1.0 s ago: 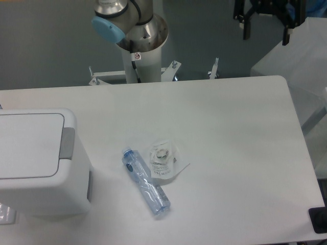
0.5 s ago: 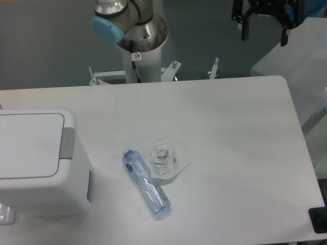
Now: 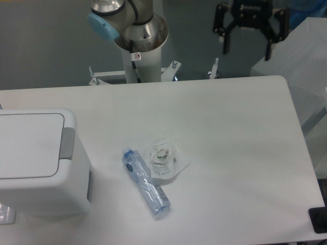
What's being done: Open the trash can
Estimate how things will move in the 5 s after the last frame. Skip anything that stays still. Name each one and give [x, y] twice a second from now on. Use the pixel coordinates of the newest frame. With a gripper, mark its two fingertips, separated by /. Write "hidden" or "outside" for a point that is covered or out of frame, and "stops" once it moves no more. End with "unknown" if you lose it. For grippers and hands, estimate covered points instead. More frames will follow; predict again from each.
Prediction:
gripper: [264, 57]/[225, 54] [221, 90]/[181, 82] [197, 109]/[155, 101] [185, 109]/[141, 105] [183, 110]/[138, 109] [170, 115]/[127, 114] [136, 141]/[94, 137] [125, 150]/[85, 145] [118, 154]/[79, 148] stops

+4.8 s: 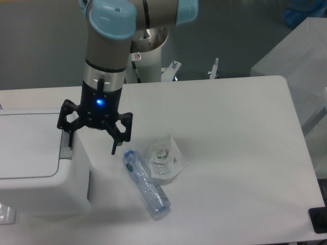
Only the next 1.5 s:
gripper: [117, 155]/[78, 149] [117, 155]/[79, 149] [117, 155]/[78, 149] [149, 145]/[105, 145]

